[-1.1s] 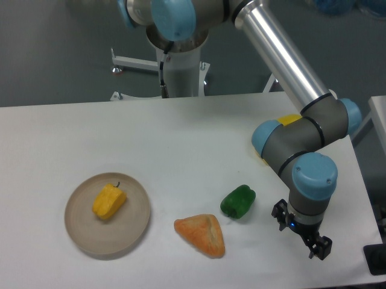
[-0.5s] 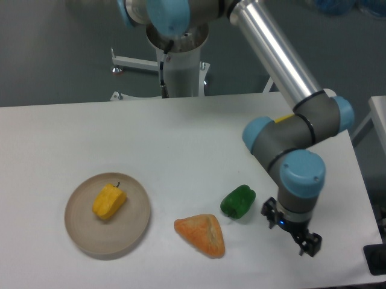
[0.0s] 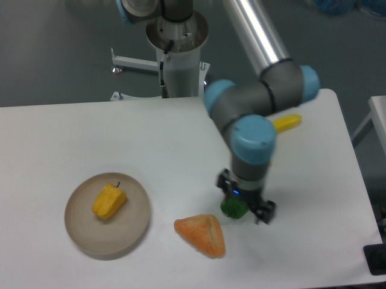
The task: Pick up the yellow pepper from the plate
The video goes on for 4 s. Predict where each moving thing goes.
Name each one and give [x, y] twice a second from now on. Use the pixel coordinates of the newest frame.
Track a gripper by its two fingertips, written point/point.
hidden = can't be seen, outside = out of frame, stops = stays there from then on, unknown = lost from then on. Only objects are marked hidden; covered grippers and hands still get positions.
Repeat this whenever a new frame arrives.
yellow bell pepper: [109, 202] [109, 202] [109, 202] [109, 202] [109, 202] [109, 201] [126, 199] [179, 191] [223, 186]
gripper: [258, 219]/[229, 197] [183, 196]/[154, 178] [144, 195]/[115, 181] [127, 197]/[100, 181] [124, 197]/[98, 181] [116, 196]/[105, 190] [128, 195]/[118, 188] [194, 185]/[182, 178] [239, 179]/[227, 171]

